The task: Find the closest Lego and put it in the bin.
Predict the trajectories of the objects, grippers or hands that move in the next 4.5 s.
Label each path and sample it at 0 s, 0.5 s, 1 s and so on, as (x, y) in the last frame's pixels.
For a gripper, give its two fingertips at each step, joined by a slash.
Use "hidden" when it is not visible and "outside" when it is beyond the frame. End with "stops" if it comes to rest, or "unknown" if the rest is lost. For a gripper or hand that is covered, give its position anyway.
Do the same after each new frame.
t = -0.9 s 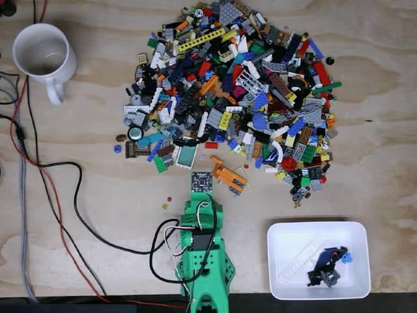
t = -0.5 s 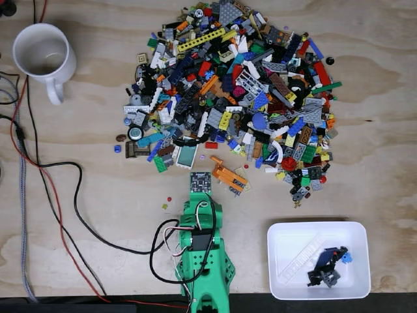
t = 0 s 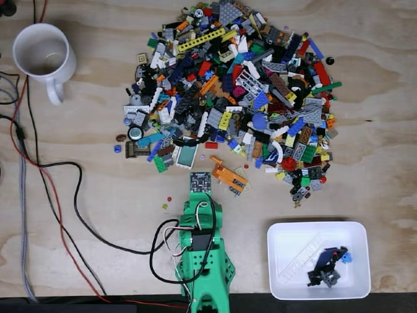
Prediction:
orange Lego assembly: (229, 177) (229, 177) hidden hidden hidden hidden hidden hidden hidden (296, 246)
gripper: (207, 204)/(206, 204) (204, 199)/(200, 198) (218, 187)/(214, 170) (231, 196)/(234, 174) (226, 198)/(226, 183) (227, 195)/(226, 188) (268, 179)/(267, 172) (304, 264)/(306, 257) (323, 256)/(325, 241) (241, 171)/(241, 171)

